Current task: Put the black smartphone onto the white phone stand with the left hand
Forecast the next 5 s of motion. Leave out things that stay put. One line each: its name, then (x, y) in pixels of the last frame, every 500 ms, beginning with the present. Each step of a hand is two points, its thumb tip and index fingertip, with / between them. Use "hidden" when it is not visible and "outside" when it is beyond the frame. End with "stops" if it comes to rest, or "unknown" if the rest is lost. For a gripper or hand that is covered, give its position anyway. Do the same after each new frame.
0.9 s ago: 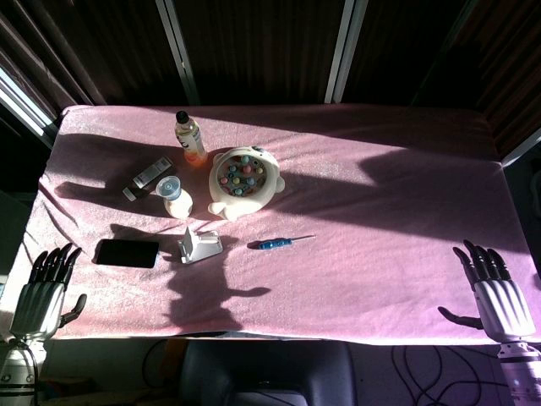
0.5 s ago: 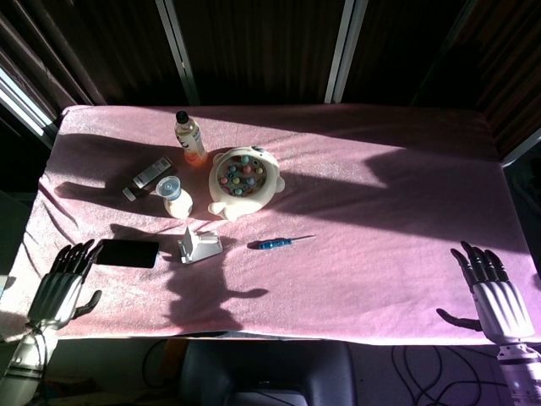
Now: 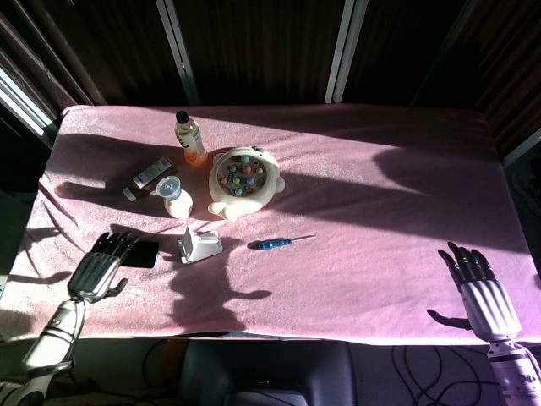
black smartphone: (127, 253) (127, 253) (127, 253) (127, 253) (127, 251) (131, 241) (143, 225) (163, 227) (175, 234) (178, 236) (179, 238)
left robot hand: (125, 279)/(138, 238) (129, 274)/(141, 236) (131, 270)/(143, 236) (131, 268)/(140, 237) (132, 266)/(138, 236) (133, 253)/(134, 227) (145, 237)/(141, 213) (167, 242)/(159, 214) (180, 250)/(173, 223) (183, 251)/(174, 225) (185, 252)/(176, 228)
right robot hand: (428, 310)/(439, 250) (429, 310)/(441, 250) (430, 310)/(442, 250) (429, 310)/(441, 250) (430, 311)/(441, 250) (429, 312)/(441, 251) (427, 314)/(439, 252) (436, 312)/(452, 251) (439, 311)/(458, 250) stops

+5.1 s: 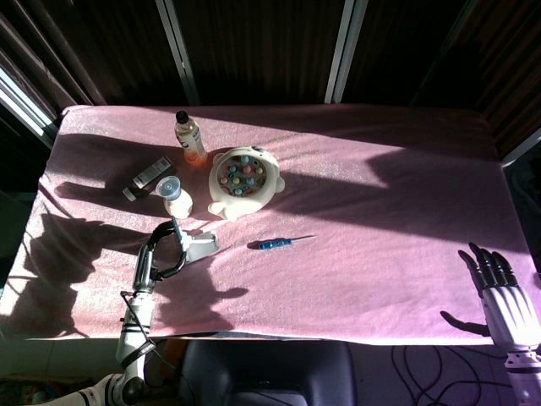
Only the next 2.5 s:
left robot hand: (185, 253)/(177, 228) (186, 251)/(178, 227) (184, 248)/(174, 222) (185, 248)/(166, 214) (176, 251)/(155, 209) (99, 266)/(77, 222)

